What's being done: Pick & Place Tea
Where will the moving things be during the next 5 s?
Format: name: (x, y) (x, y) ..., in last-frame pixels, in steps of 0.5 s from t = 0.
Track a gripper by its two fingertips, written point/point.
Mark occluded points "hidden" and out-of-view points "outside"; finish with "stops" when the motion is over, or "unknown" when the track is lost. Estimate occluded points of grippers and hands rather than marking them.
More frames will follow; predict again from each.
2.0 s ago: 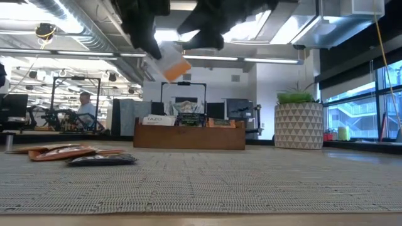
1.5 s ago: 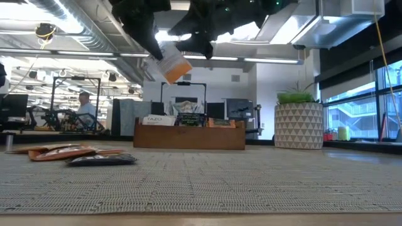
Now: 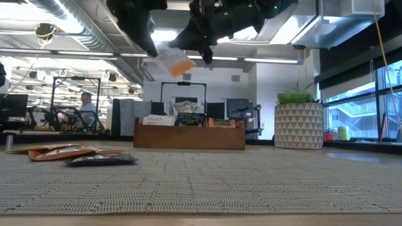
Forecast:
white and orange Tazo tea packet: (170, 61) (170, 56) (177, 73) (153, 92) (155, 116) (153, 115) (155, 119) (158, 123) stops
robot's left gripper: (156, 57)/(155, 56) (146, 39)/(146, 35) (147, 50)/(148, 46) (152, 43)/(153, 39) (152, 43)/(153, 39) (152, 43)/(153, 39) (148, 52)/(149, 48) (149, 92)/(151, 90) (156, 95)/(156, 95) (157, 95)/(158, 94) (161, 89)/(164, 83)
robot's right gripper: (170, 47)/(170, 47) (169, 39)/(169, 39) (179, 58)/(179, 58) (159, 77)/(159, 77) (156, 98)/(156, 99) (155, 96)/(155, 97) (158, 80)/(162, 89) (189, 91)/(190, 98) (196, 99)/(196, 105) stops

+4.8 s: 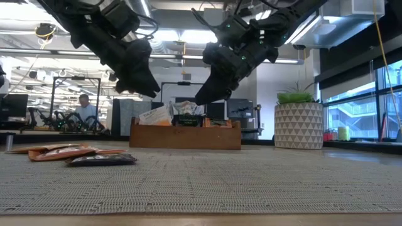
white and orange Tazo tea packet: (158, 123) (158, 124) (158, 124) (157, 124) (156, 121) (154, 111) (156, 99) (154, 106) (156, 109) (156, 113) (154, 119)
robot's left gripper: (156, 96)/(159, 91) (163, 98)/(164, 92) (164, 108)/(164, 103) (162, 110)/(162, 105) (162, 114)/(162, 110) (157, 108)/(157, 108) (160, 86)/(160, 86) (160, 100)/(160, 100) (164, 105)/(164, 105) (164, 107)/(164, 107) (160, 119)/(160, 119)

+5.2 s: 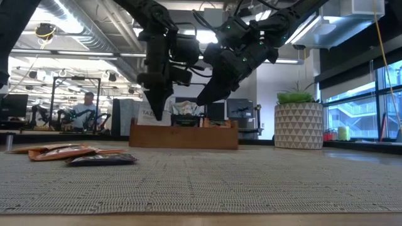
robot's left gripper: (159, 119)/(159, 119) (164, 119)/(164, 119) (165, 118)/(164, 118) (166, 88)/(166, 88) (184, 49)/(184, 45) (183, 47)/(183, 43) (166, 64)/(166, 59) (137, 69)/(139, 63) (163, 23)/(167, 13) (172, 90)/(177, 81) (129, 135)/(133, 129)
robot's right gripper: (198, 101)/(197, 106) (198, 101)/(197, 106) (197, 101)/(197, 106) (197, 100)/(197, 106) (189, 100)/(188, 105) (192, 116)/(196, 114) (181, 101)/(185, 101) (175, 86)/(177, 94) (173, 72)/(173, 84) (179, 79)/(179, 92) (176, 105)/(178, 115)

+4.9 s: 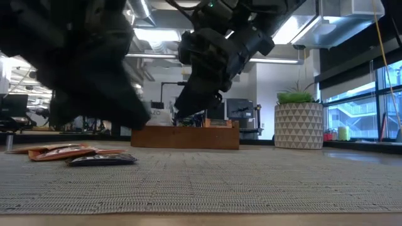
dark purple tea packet: (102, 160) (101, 160) (100, 159) (100, 159) (100, 159) (100, 159) (100, 157) (100, 157) (100, 157) (110, 142) (149, 91)
orange tea packet: (62, 153) (62, 153) (62, 153) (62, 153) (62, 153) (62, 153) (62, 152) (62, 152) (61, 151) (57, 152) (52, 155)
robot's left gripper: (146, 124)/(151, 118) (94, 153)/(98, 149) (89, 164)/(92, 161) (88, 165)/(88, 165) (87, 167)/(86, 166) (86, 167)/(85, 167) (85, 167)/(83, 168) (87, 166)/(85, 167) (88, 166)/(86, 166) (89, 159)/(87, 159) (135, 49)/(136, 40)
robot's right gripper: (176, 105)/(179, 115) (164, 102)/(166, 115) (151, 114)/(155, 130) (140, 111)/(147, 129) (117, 133)/(127, 153) (111, 126)/(121, 143) (119, 139)/(129, 156) (120, 138)/(130, 157) (119, 142)/(122, 149) (123, 142)/(123, 143) (159, 75)/(159, 75)

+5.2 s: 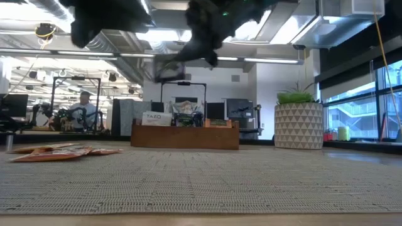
dark purple tea packet: (170, 68) (185, 92) (188, 108) (187, 113) (184, 120) (186, 127) stops
robot's left gripper: (147, 31)/(150, 24) (161, 37)/(164, 31) (162, 42)/(165, 36) (161, 42)/(164, 37) (161, 42)/(164, 37) (161, 43)/(163, 37) (74, 87)/(77, 81) (40, 155)/(42, 153) (38, 157)/(36, 157) stops
robot's right gripper: (177, 62)/(177, 62) (199, 88)/(199, 88) (196, 99)/(196, 99) (195, 107)/(195, 107) (191, 116)/(191, 117) (193, 109)/(197, 109) (184, 74)/(186, 84) (170, 67)/(171, 83) (149, 76)/(152, 97) (105, 86)/(114, 118) (83, 101)/(98, 131)

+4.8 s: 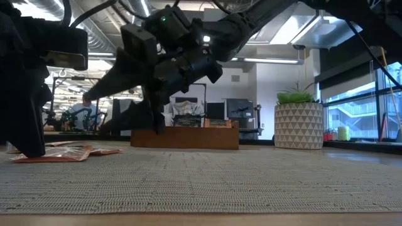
orange tea packet: (53, 154) (54, 153) (54, 153) (55, 153) (56, 154) (58, 155) (61, 151) (78, 125) (149, 90) (200, 93) (218, 111)
robot's left gripper: (40, 158)/(37, 158) (41, 158)/(37, 158) (43, 157)/(40, 157) (44, 157)/(41, 157) (47, 156)/(44, 156) (48, 155)/(45, 156) (53, 150)/(50, 149) (100, 79)/(101, 73) (132, 14)/(134, 7) (145, 29)/(148, 24) (146, 33)/(149, 28)
robot's right gripper: (89, 94)/(103, 126) (73, 118)/(90, 145) (77, 125)/(90, 146) (81, 133)/(86, 141) (84, 141)/(88, 146) (87, 145)/(89, 147) (93, 139)/(93, 139) (95, 93)/(95, 94) (154, 64)/(154, 64) (220, 78)/(220, 78) (230, 105)/(230, 105)

